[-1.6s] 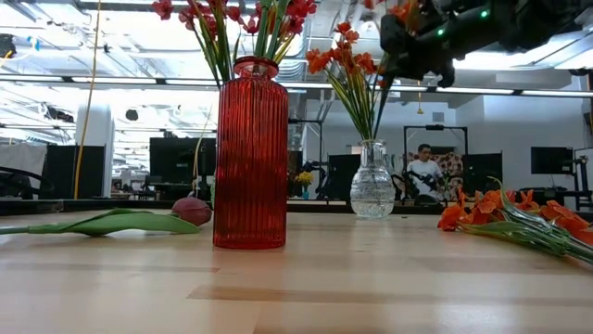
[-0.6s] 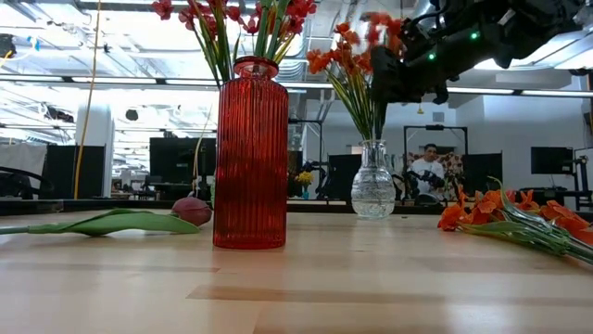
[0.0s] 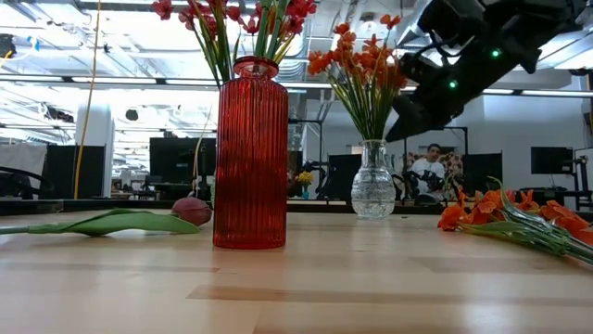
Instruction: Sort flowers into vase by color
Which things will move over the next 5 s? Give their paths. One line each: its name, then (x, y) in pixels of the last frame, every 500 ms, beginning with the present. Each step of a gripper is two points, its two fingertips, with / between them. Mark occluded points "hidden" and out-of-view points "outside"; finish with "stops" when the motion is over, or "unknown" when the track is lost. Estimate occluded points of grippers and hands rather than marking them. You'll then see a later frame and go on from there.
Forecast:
orange flower bunch: (521, 224) (521, 224) (521, 224) (521, 224) (521, 224) (520, 224) (518, 227) (494, 200) (466, 165) (448, 113) (443, 32)
robot's right gripper: (387, 137)/(396, 134) (406, 126)/(411, 126) (456, 74)/(452, 95) (509, 109)/(527, 136) (555, 177)/outside (521, 207)/(559, 227) (510, 237)/(550, 255) (519, 248)/(540, 257) (515, 235)/(521, 238) (430, 86)/(432, 89) (440, 26)/(440, 29)

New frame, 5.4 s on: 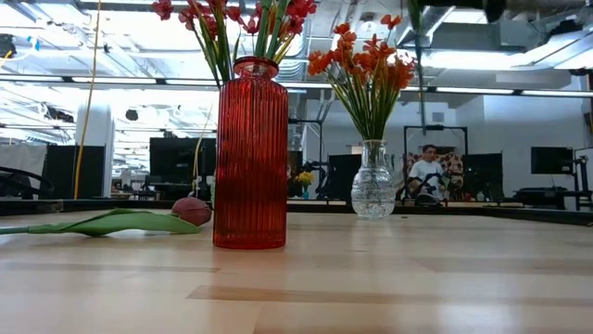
orange flower bunch: (417, 20) (373, 20) (371, 28) (371, 36) (372, 47) (372, 62) (380, 81) (381, 83) (383, 89) (385, 92) (387, 93)
clear glass vase: (372, 184) (372, 184) (372, 184) (373, 184) (375, 184) (378, 184) (386, 184) (388, 184) stops
robot's right gripper: outside/(415, 1) (374, 0)/(375, 2) (370, 18)/(370, 18) (371, 30)/(371, 30) (373, 50)/(374, 50) (377, 74)/(377, 74) (383, 97)/(385, 97) (384, 99)/(386, 100) (387, 110)/(395, 115) (400, 115)/(406, 118) (411, 81)/(412, 86)

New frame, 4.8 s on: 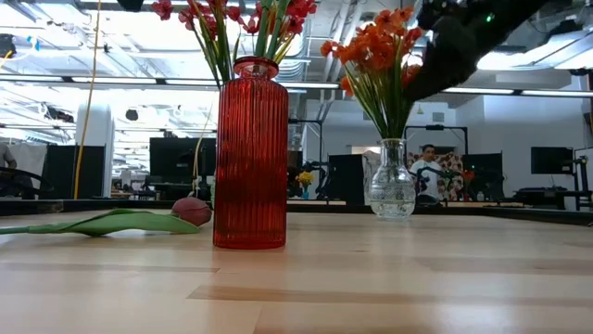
dark red tulip: (115, 222) (115, 222) (115, 222) (115, 222) (115, 222) (115, 222) (121, 186) (81, 72) hidden hidden (246, 17)
robot's left gripper: outside (168, 40)/(149, 12) (121, 132)/(104, 111) (27, 216)/(7, 204) (48, 231)/(45, 223) (71, 229)/(75, 225) (78, 218)/(78, 218) (107, 59)/(107, 59) outside outside outside
robot's right gripper: (404, 95)/(408, 99) (419, 64)/(419, 73) (435, 49)/(431, 63) (452, 38)/(442, 56) (460, 34)/(448, 52) (460, 34)/(448, 53) (460, 34)/(448, 53) (463, 40)/(451, 57) (475, 58)/(461, 70) (482, 61)/(466, 74) (482, 61)/(466, 74)

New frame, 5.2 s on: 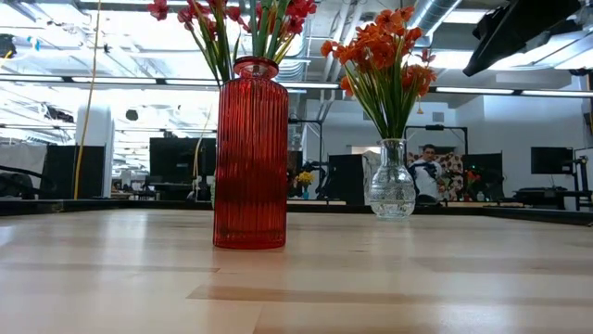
dark red tulip: (253, 26) (245, 32) (252, 39) (243, 41) stops
red flower bunch: hidden hidden hidden hidden hidden hidden hidden hidden (562, 208) (496, 74) (453, 48)
robot's right gripper: (482, 61)/(466, 74) (482, 61)/(466, 74) (482, 61)/(467, 74) (553, 59)/(519, 82) outside outside outside outside outside (576, 142)/(568, 142) (460, 67)/(459, 67)

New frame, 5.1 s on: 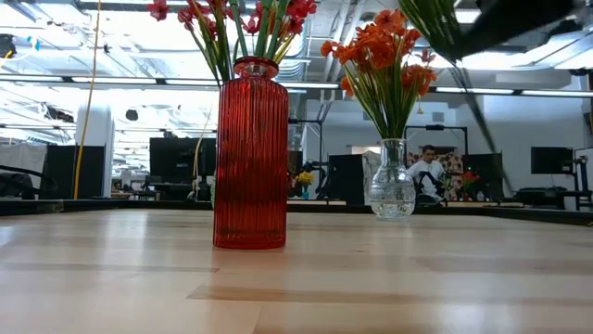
red flower bunch: (445, 43) (392, 31) (345, 28) (324, 17) (312, 25) (312, 24) (312, 23) (311, 22) (309, 20) (265, 18) (210, 16)
robot's right gripper: (448, 59)/(446, 59) (384, 1)/(385, 3) outside outside outside outside outside outside outside outside outside

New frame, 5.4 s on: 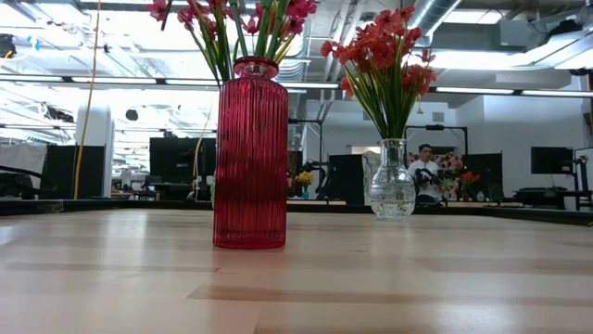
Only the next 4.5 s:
red flower bunch: (167, 14) (194, 17) (221, 21) (240, 29) (241, 40) (240, 48) (236, 53) (232, 56) stops
robot's left gripper: outside outside outside outside (241, 18)/(241, 17) (243, 42)/(243, 41) (239, 43)/(242, 32) (215, 65)/(213, 55) (195, 57)/(191, 47) (175, 41)/(168, 29)

